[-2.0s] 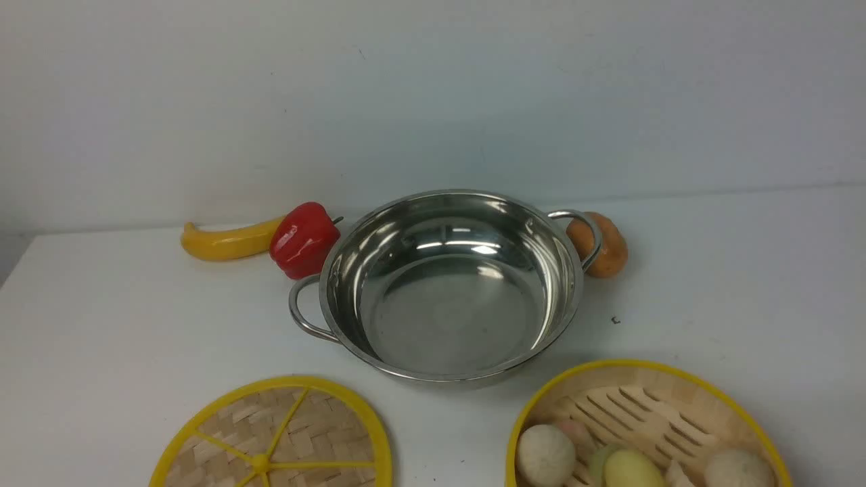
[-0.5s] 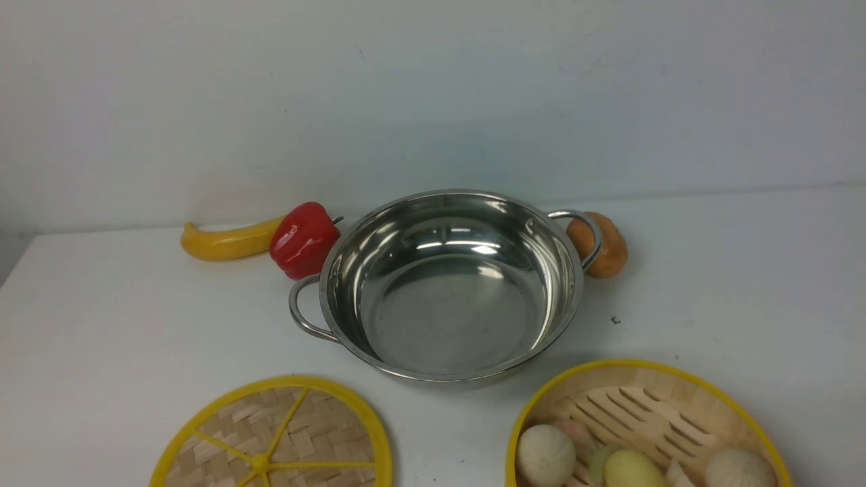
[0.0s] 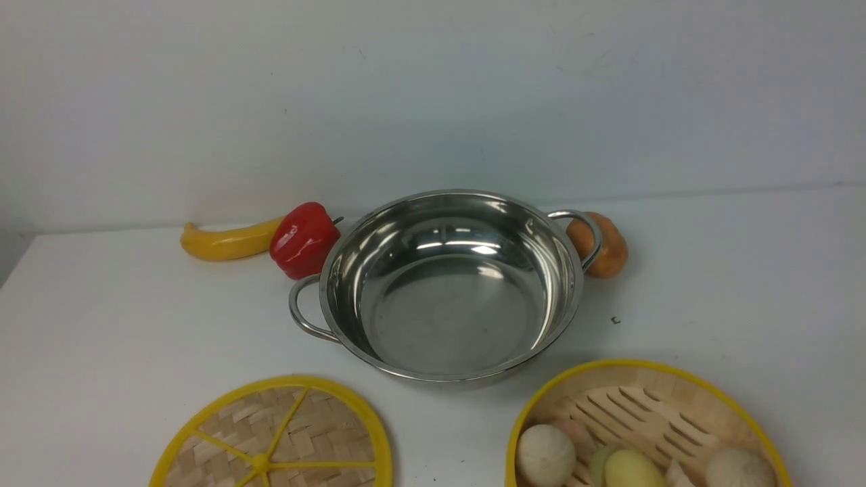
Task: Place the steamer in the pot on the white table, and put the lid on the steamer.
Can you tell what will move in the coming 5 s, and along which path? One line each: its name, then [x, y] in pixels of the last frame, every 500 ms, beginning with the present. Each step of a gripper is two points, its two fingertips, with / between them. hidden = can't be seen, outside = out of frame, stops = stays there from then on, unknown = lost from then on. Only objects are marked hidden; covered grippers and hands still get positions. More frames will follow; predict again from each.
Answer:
yellow-rimmed bamboo steamer: [651, 478] [651, 478] [651, 478] [651, 478] [651, 478] [651, 478] [651, 478] [651, 478] [655, 473] [662, 472] [673, 426]
robot's right gripper: outside outside outside [785, 359]/[809, 345] [738, 386]/[759, 375] [710, 390]/[733, 371] [699, 394]/[721, 376] [696, 417]/[716, 400] [710, 414]/[718, 407] [719, 416]/[723, 412] [728, 360]/[732, 356]

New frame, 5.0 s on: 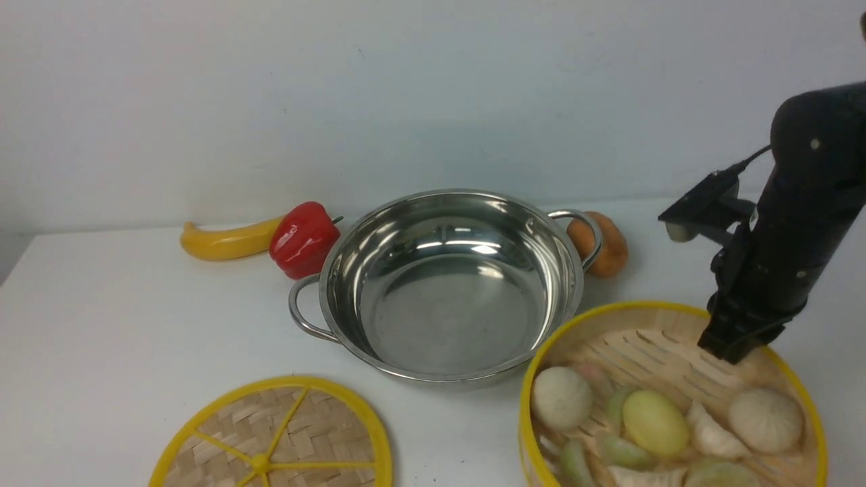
yellow-rimmed bamboo steamer: [673, 426] [654, 370] [554, 289] [476, 216] [454, 232] [458, 250] [461, 268] [453, 279] stops
robot's right gripper: [728, 360]/[732, 356] [725, 287]/[730, 283] [620, 209]/[624, 205] [540, 137]/[545, 134] [518, 183]/[522, 180] [519, 214]/[523, 211] [523, 220]/[526, 217] [515, 230]/[529, 220] [508, 217]/[529, 202] [520, 210]/[525, 206] [519, 210]/[522, 208]

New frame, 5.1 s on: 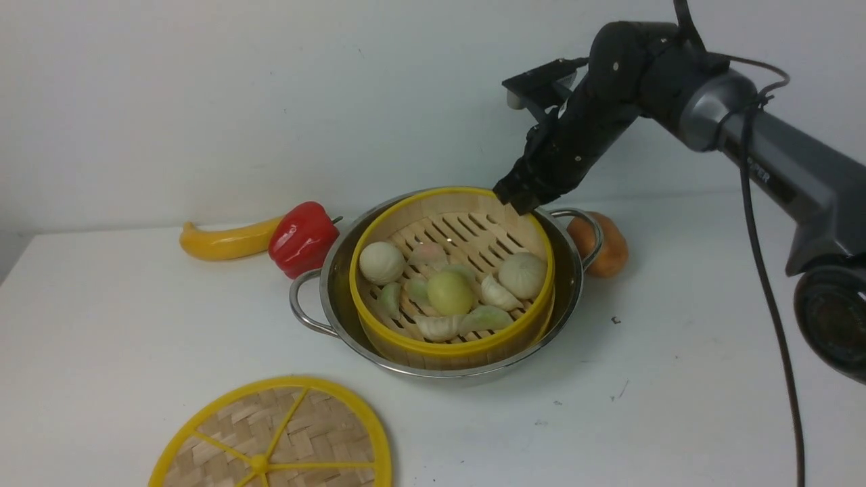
robot's right gripper: [517, 210]/[520, 208] [517, 211]/[520, 209] [515, 207]/[521, 204] [507, 89]/[534, 78] outside outside outside outside outside outside outside

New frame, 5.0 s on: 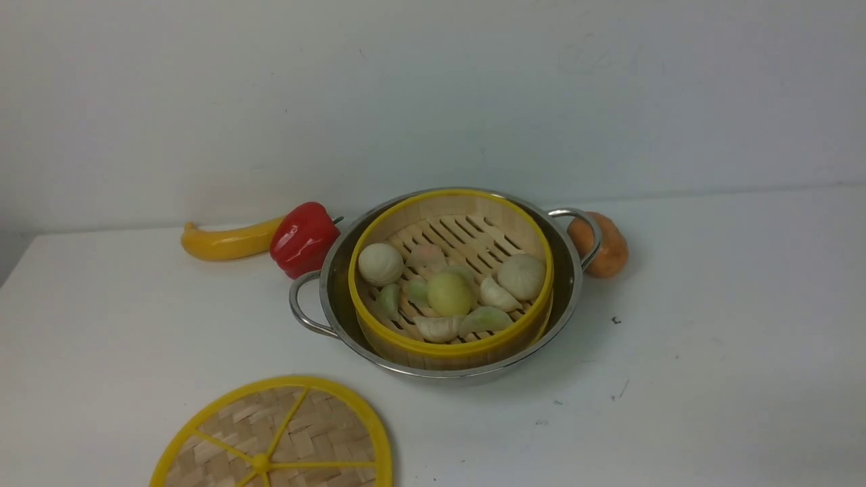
robot's left gripper: outside outside outside outside outside outside [182, 444]/[216, 454] [205, 336]/[242, 334] [129, 270]/[174, 267] outside [177, 417]/[219, 420]

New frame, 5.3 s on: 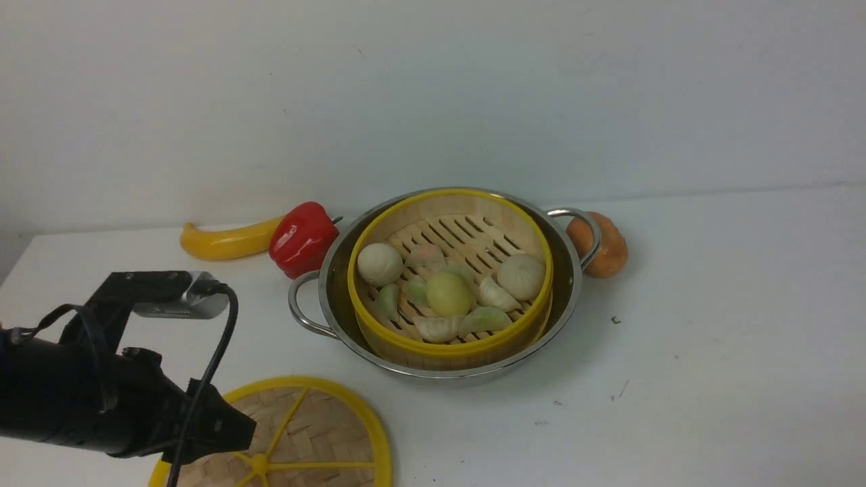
yellow-rimmed woven lid: [267, 475] [267, 475] [267, 475] [267, 475] [267, 475] [267, 475] [231, 478] [223, 351] [343, 249] [403, 243] [439, 257]
robot's left gripper: [214, 417]/[250, 419] [220, 443]/[255, 442] [256, 391]/[278, 390] [243, 446]/[274, 455] [249, 431]/[280, 441] [260, 450]/[284, 457] [244, 459]/[255, 463] [217, 314]/[229, 318] [344, 200]/[354, 206] [430, 198]/[438, 204] [454, 220]/[462, 226]

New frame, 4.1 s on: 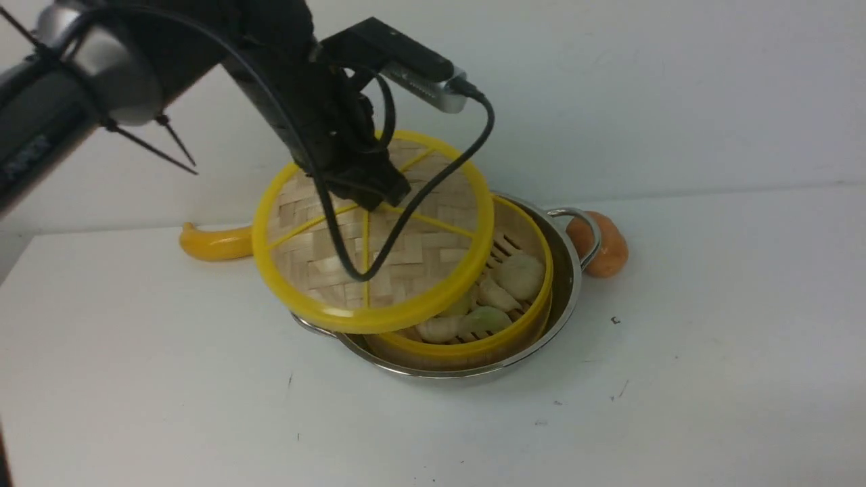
yellow-rimmed woven lid: [374, 231] [410, 246] [447, 260] [447, 260] [444, 264] [448, 266] stops
robot's left gripper: [376, 187]/[385, 193] [439, 207]/[447, 212] [453, 221]/[462, 226] [454, 220]/[462, 226] [451, 225]/[459, 230] [466, 226]/[474, 232] [467, 225]/[475, 231] [450, 220]/[486, 249] [468, 48]/[522, 52] [501, 36]/[523, 34] outside

